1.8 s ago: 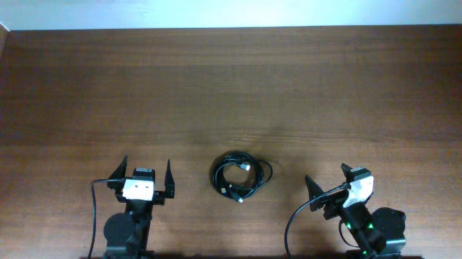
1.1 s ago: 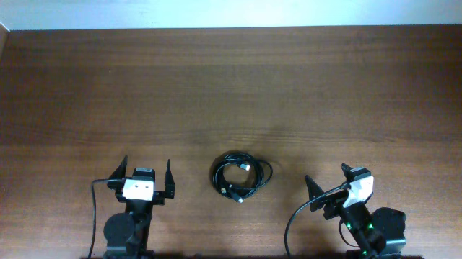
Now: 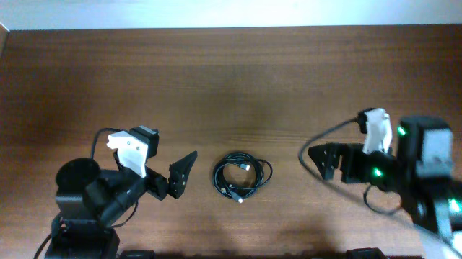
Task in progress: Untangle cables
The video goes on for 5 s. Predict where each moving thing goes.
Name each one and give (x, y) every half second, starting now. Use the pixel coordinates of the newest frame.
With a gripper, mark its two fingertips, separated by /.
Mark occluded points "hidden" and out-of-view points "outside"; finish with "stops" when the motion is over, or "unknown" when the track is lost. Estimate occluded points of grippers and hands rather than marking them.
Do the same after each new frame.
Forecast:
black cable 1: (240, 176) (240, 176) (240, 176) (238, 178) (249, 161) (255, 153) (256, 150) hidden (247, 140) stops
black cable 2: (240, 176) (240, 176) (240, 176) (238, 178) (249, 161) (255, 153) (256, 150) hidden (245, 140) stops
black cable 3: (238, 176) (238, 176) (238, 176) (238, 178) (248, 161) (253, 153) (254, 150) hidden (245, 140) stops
robot's left gripper: (159, 132)/(195, 153) (142, 137)/(181, 147) (144, 137)/(182, 146) (161, 145)/(168, 146) (183, 147)/(186, 149) (234, 134)/(246, 146) (233, 140)/(242, 148) (235, 126)/(235, 127) (229, 131)/(229, 131) stops
robot's right gripper: (311, 151)/(344, 150) (250, 154)/(280, 170) (254, 174)/(265, 182) (259, 151)/(259, 151) (263, 134)/(302, 131) (249, 193)/(287, 170) (248, 200)/(284, 177) (263, 176)/(300, 160) (304, 117)/(338, 129) (316, 115)/(349, 111) (264, 152)/(280, 130)

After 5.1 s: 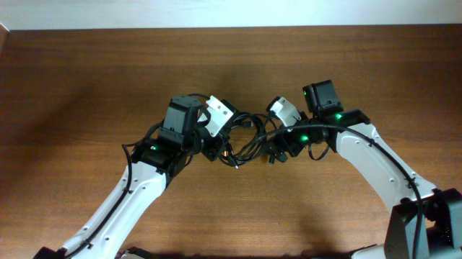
black cable 1: (247, 140) (244, 139) (245, 134) (233, 135) (221, 144) (220, 150) (226, 148) (232, 141) (242, 129) (261, 117) (278, 123)
black cable 2: (245, 140) (241, 138) (236, 132) (224, 132) (214, 146) (214, 154) (218, 153) (224, 150) (231, 145) (237, 139) (243, 137)
black cable 3: (245, 140) (242, 139) (243, 135) (234, 138) (223, 151) (221, 157) (225, 157) (229, 155) (232, 152) (233, 149) (239, 147)
robot's left gripper: (229, 130)/(229, 130) (228, 131)/(228, 131) (187, 110)/(187, 110) (147, 109)/(147, 109) (138, 101)/(182, 116) (149, 106)/(189, 123) (151, 106)/(191, 124) (151, 106)/(192, 124) (155, 108)/(195, 127) stops
robot's right gripper: (263, 149)/(280, 129) (260, 140)/(260, 140) (314, 141)/(314, 141) (299, 131)/(325, 136) (262, 165)/(282, 149) (240, 167)/(250, 156) (233, 154)/(238, 150) (238, 158)/(238, 158) (272, 79)/(272, 79) (301, 74)/(301, 74) (425, 62)/(426, 62)

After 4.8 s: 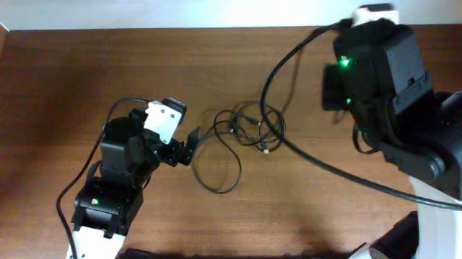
black cable 1: (274, 115) (284, 135) (295, 147) (366, 109) (297, 159) (314, 162) (361, 149) (408, 135) stops
black cable 2: (240, 137) (247, 138) (253, 140) (253, 139) (258, 140) (260, 140) (260, 141) (260, 141) (263, 142) stops
black cable 3: (235, 147) (245, 148) (255, 150) stops
robot's left gripper: (159, 109)/(197, 128) (159, 109)/(197, 128) (159, 109)/(197, 128) (159, 109)/(197, 128) (160, 109)/(198, 128) (160, 109)/(198, 128) (160, 115)/(197, 134) (160, 116)/(197, 135) (160, 117)/(197, 136) (160, 118)/(197, 137) (162, 121)/(199, 140)
robot's right gripper: (350, 62)/(350, 62) (263, 113)/(263, 112) (336, 135)/(336, 135) (422, 78)/(422, 78) (328, 148)/(329, 148) outside outside (457, 102)/outside (366, 96)/(380, 97) (355, 120)/(364, 118) (360, 121)/(360, 121)

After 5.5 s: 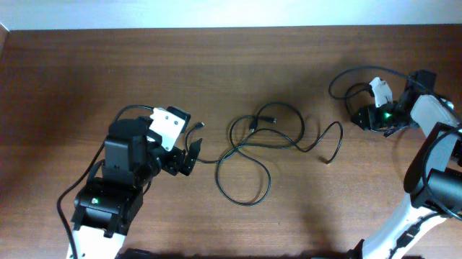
black cable 1: (406, 133) (420, 152) (434, 170) (448, 189) (448, 189) (443, 183) (452, 159) (457, 142) (456, 138) (456, 138) hidden
black cable 2: (265, 142) (265, 142) (265, 142) (265, 142) (265, 142) (265, 142) (265, 142) (265, 142) (265, 142) (287, 118) (329, 86)
black cable 3: (256, 151) (256, 151) (256, 151) (256, 151) (256, 151) (256, 151) (256, 151) (256, 151) (256, 151) (260, 147) (266, 142)
robot's right gripper: (351, 120)/(363, 117) (396, 130)/(396, 130) (432, 90)/(455, 112) outside (438, 200)/(446, 231) (444, 197)/(444, 197) outside (358, 109)/(383, 116) (286, 156)/(301, 134) (286, 136)/(286, 136) (346, 46)/(346, 46)

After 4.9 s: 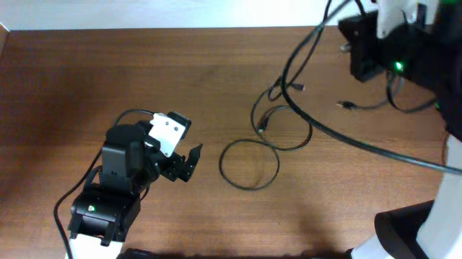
black cable 2: (332, 68) (316, 155) (371, 176) (370, 181) (361, 170) (375, 140) (432, 119) (444, 140) (437, 147) stops
black cable 3: (266, 140) (263, 151) (271, 168) (271, 168) (256, 150) (232, 140) (235, 144) (236, 147) (236, 147) (232, 143) (231, 142)
robot's left gripper: (165, 125)/(200, 146) (165, 125)/(201, 147) (181, 130)/(211, 154) (275, 155)/(284, 188) (269, 159)/(269, 159) (226, 139)/(226, 139) (231, 152)/(231, 152) (240, 158)/(240, 158) (241, 158)/(241, 158) (189, 82)/(219, 107) (128, 75)/(174, 98)
robot's right gripper: (342, 25)/(342, 25) (290, 140)/(290, 140) (380, 165)/(380, 164) (379, 175)/(379, 175) (382, 179)/(382, 179) (402, 94)/(402, 94) outside outside (426, 66)/(438, 83) (325, 102)/(349, 100) (244, 149)/(257, 117)

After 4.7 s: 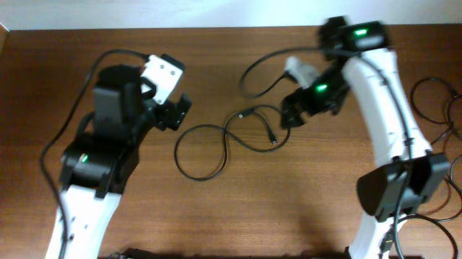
black cable 3: (231, 142) (231, 142) (231, 142) (231, 142) (231, 142) (227, 145) (226, 153) (339, 117) (395, 130) (404, 142) (404, 148)
robot's left gripper: (143, 70)/(184, 93) (128, 74)/(174, 96) (132, 74)/(177, 97) (124, 77)/(173, 101) (124, 80)/(174, 104) (125, 80)/(174, 105) (125, 81)/(174, 105) (130, 79)/(177, 104) (142, 83)/(186, 110) (146, 87)/(188, 114) (146, 93)/(188, 120)
robot's right gripper: (282, 128)/(307, 113) (241, 159)/(254, 131) (215, 153)/(237, 134) (216, 139)/(231, 130) (228, 145)/(241, 140) (210, 151)/(223, 144) (222, 145)/(223, 145) (376, 45)/(376, 45) outside (388, 118)/(409, 147) (358, 154)/(358, 154)

